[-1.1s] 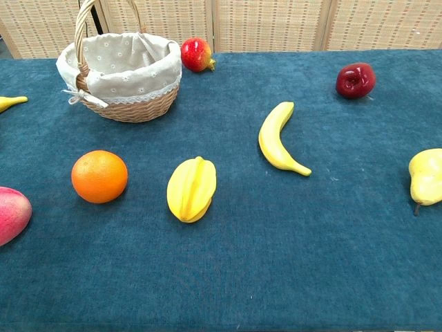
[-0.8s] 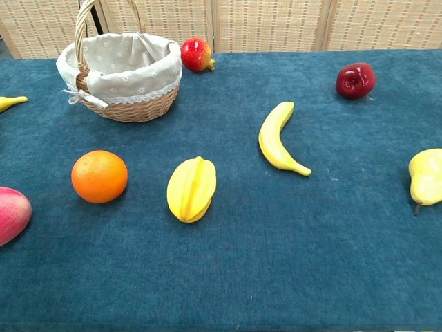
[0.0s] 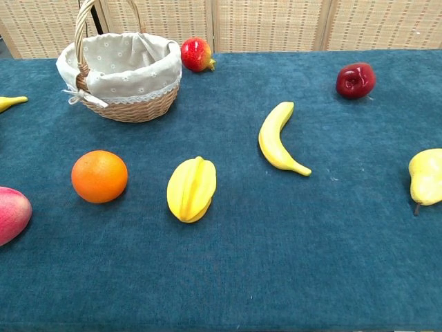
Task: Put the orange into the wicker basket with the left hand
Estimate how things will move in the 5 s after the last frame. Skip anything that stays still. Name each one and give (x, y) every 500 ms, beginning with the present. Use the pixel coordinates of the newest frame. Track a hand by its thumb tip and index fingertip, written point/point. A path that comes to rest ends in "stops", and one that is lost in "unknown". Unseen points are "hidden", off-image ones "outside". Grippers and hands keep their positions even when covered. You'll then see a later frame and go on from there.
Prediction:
orange: (99, 176) (99, 176) (101, 176) (106, 163) (85, 145) (50, 98) hidden hidden (14, 17) (45, 19) (78, 46)
pink-red mango: (3, 216) (3, 216) (3, 216) (3, 207) (0, 205) (1, 218) (3, 215) stops
left robot hand: outside (39, 168)/(66, 69) (82, 193)/(110, 106) (103, 190)/(124, 117) (86, 173)/(96, 123) (55, 133)/(64, 73) outside outside (19, 42)/(17, 0) (50, 45)/(45, 0) (53, 58)/(41, 0)

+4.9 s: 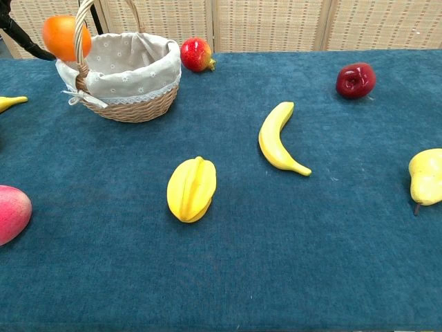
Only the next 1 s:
orange: (67, 38) (122, 76) (121, 75)
left robot hand: (55, 58)/(46, 0) (42, 55)/(24, 0) outside

